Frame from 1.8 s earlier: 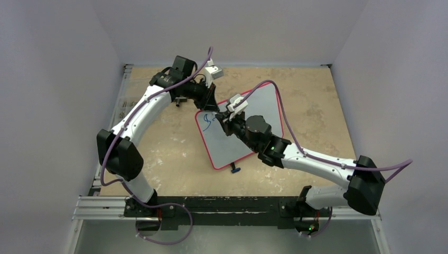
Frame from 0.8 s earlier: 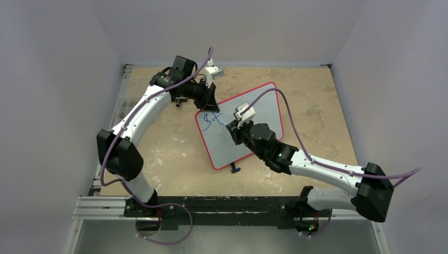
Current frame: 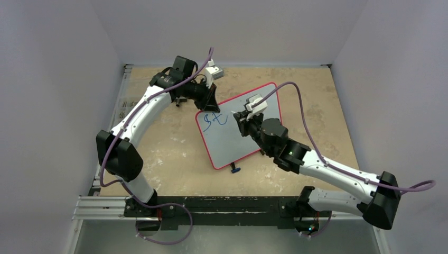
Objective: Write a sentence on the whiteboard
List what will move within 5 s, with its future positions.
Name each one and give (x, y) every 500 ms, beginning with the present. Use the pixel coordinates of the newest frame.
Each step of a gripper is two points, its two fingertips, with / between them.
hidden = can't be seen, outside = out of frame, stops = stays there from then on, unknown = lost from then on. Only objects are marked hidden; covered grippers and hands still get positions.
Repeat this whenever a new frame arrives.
robot's right gripper: (235, 114)/(236, 113) (241, 110)/(241, 110) (231, 112)/(231, 112) (230, 111)/(230, 110) (234, 118)/(234, 118) (234, 120)/(235, 119) (232, 113)/(233, 112) (234, 109)/(235, 109) (242, 106)/(242, 105) (241, 108)/(241, 107) (238, 108)/(238, 107)

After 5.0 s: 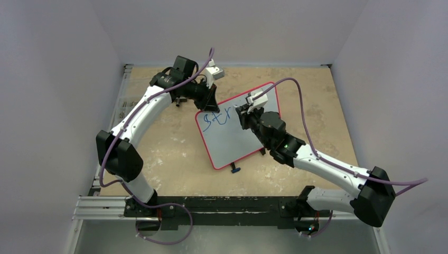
white marker pen: (238, 110) (236, 115) (240, 118) (243, 114) (241, 109) (240, 111) (248, 107) (250, 107) (248, 108) (248, 112) (249, 114)
robot's right gripper: (237, 108)/(238, 107) (235, 113)/(236, 112) (239, 116)/(240, 116) (242, 111)/(243, 110) (240, 106)/(240, 106) (238, 109)/(238, 109) (250, 104)/(250, 104) (250, 103)/(251, 103) (247, 105)/(247, 105) (246, 109)/(247, 109) (248, 113)/(249, 113)

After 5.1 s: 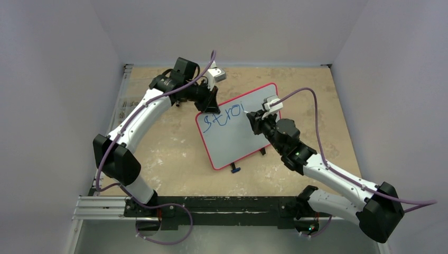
white marker pen: (249, 115) (250, 110) (250, 106) (252, 108) (256, 112) (260, 111) (260, 107) (260, 102) (258, 100) (255, 100) (256, 104)
robot's right gripper: (248, 113)/(249, 113) (246, 107)/(247, 107) (250, 102)/(250, 102) (252, 106)/(253, 106) (253, 110)/(254, 110) (261, 107)/(261, 107) (260, 104)/(261, 104) (262, 98)/(262, 98) (259, 96)/(259, 96) (254, 98)/(254, 98) (255, 102)/(256, 102)

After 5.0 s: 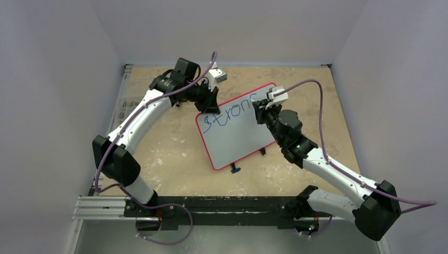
white marker pen: (255, 105) (259, 102) (259, 99) (259, 99) (258, 99) (258, 103) (257, 107) (255, 111) (260, 110) (266, 108) (272, 100)
robot's right gripper: (255, 102)/(255, 102) (259, 100)/(259, 100) (259, 96)/(259, 96) (259, 96)/(259, 96) (258, 96)/(258, 96) (259, 107)/(259, 107) (258, 111)/(258, 111) (254, 109)/(254, 109) (255, 110)/(256, 110) (265, 107)/(266, 107) (271, 98)/(272, 98)

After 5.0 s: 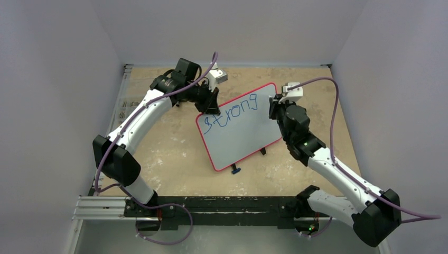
white marker pen: (272, 100) (269, 97) (265, 95) (265, 102) (268, 99) (269, 96) (271, 102) (272, 101) (272, 95) (275, 92) (277, 92)
robot's right gripper: (271, 98)/(272, 98) (269, 94)/(269, 94) (264, 94)/(265, 94) (264, 101)/(265, 101) (268, 98)/(269, 98) (268, 91)/(268, 91) (269, 101)/(270, 101) (272, 100)/(273, 100) (271, 92)/(272, 92) (277, 89)/(277, 89) (278, 88)/(279, 88)

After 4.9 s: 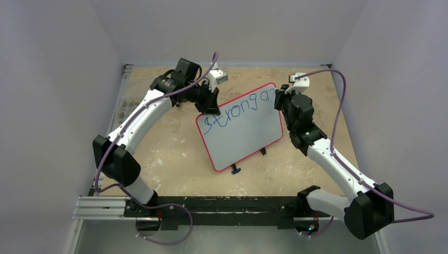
white marker pen: (277, 92) (276, 90) (274, 89) (274, 91) (275, 99) (277, 102) (277, 99) (281, 100) (277, 104) (265, 116) (260, 121)
robot's right gripper: (278, 89)/(278, 89) (275, 88)/(276, 88) (274, 85)/(274, 85) (273, 88)/(274, 88) (274, 98)/(275, 98) (276, 100)/(276, 100) (276, 97)/(277, 97) (280, 97)/(281, 97) (276, 102)/(276, 102) (262, 115)/(263, 114) (255, 122)/(255, 122)

